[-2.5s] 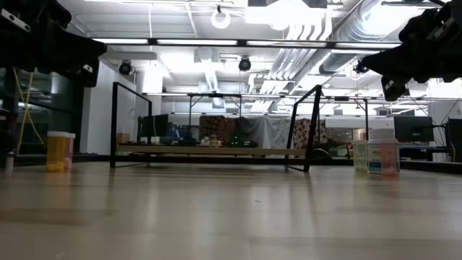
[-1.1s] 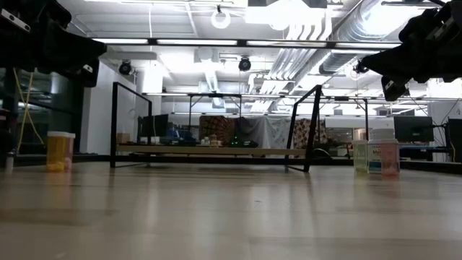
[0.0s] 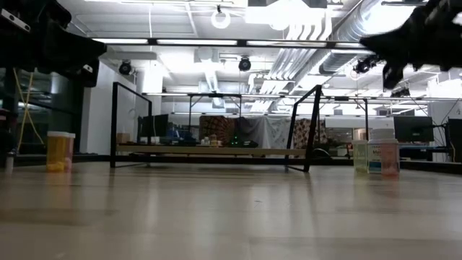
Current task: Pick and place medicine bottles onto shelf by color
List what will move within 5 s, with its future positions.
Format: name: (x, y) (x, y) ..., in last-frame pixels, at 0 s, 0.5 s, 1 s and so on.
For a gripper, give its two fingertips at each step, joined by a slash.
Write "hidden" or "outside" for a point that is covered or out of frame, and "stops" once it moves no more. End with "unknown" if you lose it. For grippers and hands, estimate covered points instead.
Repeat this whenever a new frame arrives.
white medicine bottle: (383, 152) (383, 152) (383, 152) (383, 152) (383, 152) (383, 151) (384, 151) (371, 96) (309, 59) (274, 77) (274, 111)
robot's right gripper: (359, 41)/(359, 42) (350, 49)/(351, 58) (385, 94)/(397, 100) (383, 116)/(391, 120) (382, 128)/(385, 129) (383, 138)/(385, 139) (384, 138)/(385, 139) (390, 92)/(391, 94) (307, 28)/(313, 31) (273, 93)/(282, 93) (269, 103)/(280, 103)

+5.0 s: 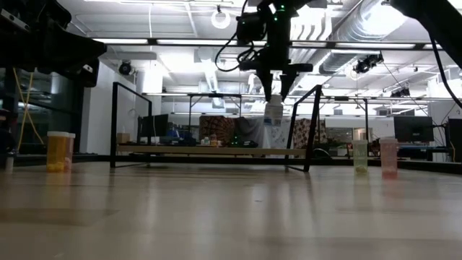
white medicine bottle: (274, 111) (271, 132) stops
robot's right gripper: (269, 103)/(280, 103) (266, 124)/(278, 124) (265, 126)/(279, 125) (265, 126)/(281, 125) (267, 118)/(283, 117) (266, 83)/(279, 86) (327, 39)/(334, 46) (382, 79)/(391, 86) (366, 75)/(371, 86) (377, 77)/(380, 88) (389, 109)/(393, 110)

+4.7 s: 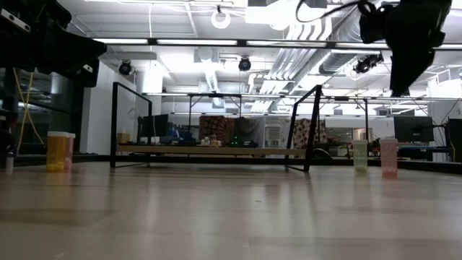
pink pill bottle: (389, 158) (389, 158) (389, 158) (389, 158) (389, 158) (389, 158) (379, 143) (355, 106) (307, 105) (269, 107) (271, 116)
robot's right gripper: (394, 91)/(397, 98) (386, 119)/(390, 117) (388, 141)/(393, 140) (382, 146)/(387, 145) (383, 146)/(388, 146) (384, 146)/(387, 146) (385, 146)/(388, 146) (352, 86)/(353, 94) (271, 51)/(275, 56) (266, 103)/(272, 103) (264, 121)/(272, 122)

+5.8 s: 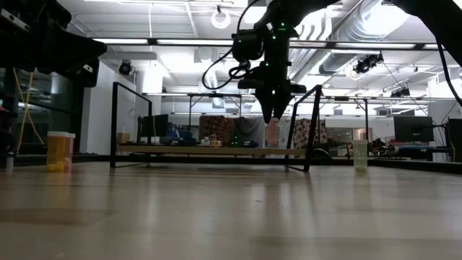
robot's right gripper: (268, 124)/(275, 124) (270, 124)/(277, 124) (269, 124)/(277, 124) (269, 124)/(278, 124) (264, 110)/(272, 111) (284, 48)/(286, 55) (362, 49)/(363, 53) (364, 101)/(367, 106) (360, 124)/(366, 125) (356, 144)/(359, 140) (357, 146)/(360, 145)

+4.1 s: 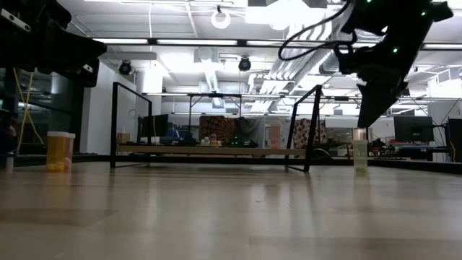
pale green pill bottle: (360, 157) (360, 157) (360, 157) (360, 157) (360, 157) (350, 143) (300, 99) (270, 98) (271, 129) (276, 130) (276, 133)
robot's right gripper: (360, 129)/(365, 129) (355, 144)/(357, 141) (356, 146)/(360, 145) (358, 146)/(360, 145) (359, 146)/(360, 146) (362, 140)/(363, 143) (295, 64)/(295, 71) (267, 99)/(270, 100) (270, 118)/(275, 118) (275, 119)/(280, 119) (274, 122)/(280, 122)

